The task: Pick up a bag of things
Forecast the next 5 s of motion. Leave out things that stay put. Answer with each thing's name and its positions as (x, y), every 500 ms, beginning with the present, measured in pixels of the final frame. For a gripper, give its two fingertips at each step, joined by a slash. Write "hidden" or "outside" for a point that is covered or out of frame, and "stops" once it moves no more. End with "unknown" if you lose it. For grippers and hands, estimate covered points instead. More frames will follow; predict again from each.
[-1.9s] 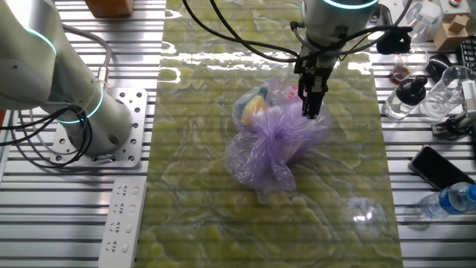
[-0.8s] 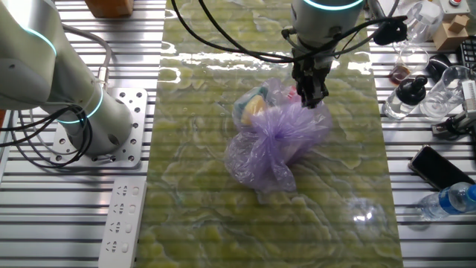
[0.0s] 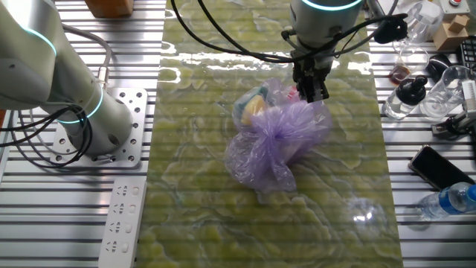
gripper: (303, 97)/(303, 97) (303, 98)/(303, 98) (303, 103)/(303, 103) (297, 109)/(297, 109) (284, 111)/(286, 113) (275, 106)/(287, 119) (267, 103)/(293, 131) (263, 111)/(288, 136) (263, 118)/(282, 136) (259, 119)/(284, 141) (261, 122)/(282, 141)

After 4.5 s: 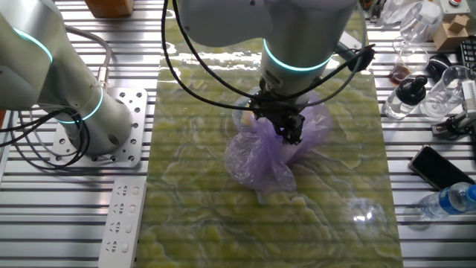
purple plastic bag of things: (276, 135) (277, 135) (276, 135) (278, 135) (277, 134) (276, 131) (274, 130) (272, 126) (270, 122) (267, 118) (268, 112)
gripper: (259, 119)/(284, 141) (261, 122)/(282, 141) (267, 130)/(273, 136) (271, 132)/(271, 132) (273, 127)/(273, 127) (278, 117)/(278, 117) (278, 109)/(278, 109) (279, 101)/(279, 101) (278, 96)/(278, 96) (281, 89)/(281, 89) (283, 81)/(283, 81)

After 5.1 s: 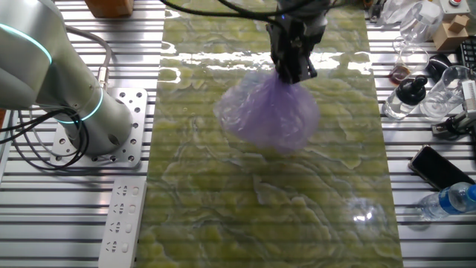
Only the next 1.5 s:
purple plastic bag of things: (269, 110) (282, 100) (273, 96) (266, 95)
gripper: (284, 79)/(284, 79) (296, 68)/(296, 68) (291, 65)/(291, 65) (279, 63)/(279, 63)

